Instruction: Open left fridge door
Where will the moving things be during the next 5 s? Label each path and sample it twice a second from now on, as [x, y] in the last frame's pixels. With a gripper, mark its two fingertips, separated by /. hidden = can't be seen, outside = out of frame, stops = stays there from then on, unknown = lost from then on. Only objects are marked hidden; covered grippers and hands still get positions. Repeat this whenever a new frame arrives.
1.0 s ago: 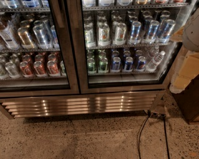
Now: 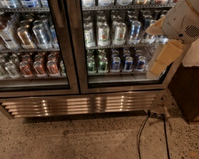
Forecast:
steel-framed glass fridge door: [34, 48] [34, 48] [34, 48] [34, 48] [34, 48] [34, 48] [34, 48] [34, 48] [34, 48] [36, 48] [44, 46]
robot gripper: [146, 31]/[149, 78] [140, 33]/[147, 75] [134, 34]/[145, 73] [129, 34]/[140, 72] [114, 29]/[125, 68] [104, 24]/[114, 66] [104, 24]/[112, 66] [104, 24]/[110, 67] [101, 26]/[108, 69] [99, 28]/[106, 70] [96, 29]/[103, 71]

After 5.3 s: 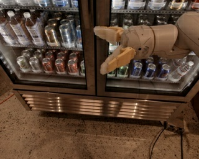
steel-framed glass fridge door: [48, 45] [48, 49] [62, 49] [56, 54] [57, 55] [60, 54] [63, 53] [61, 50] [55, 50] [33, 59] [32, 60]
robot gripper: [95, 30]/[102, 72] [95, 30]/[102, 72] [95, 30]/[102, 72] [95, 29]/[102, 73] [94, 30]/[99, 69] [93, 33]/[95, 63] [92, 36]/[91, 57] [90, 36]/[91, 48] [89, 43]/[89, 46] stops

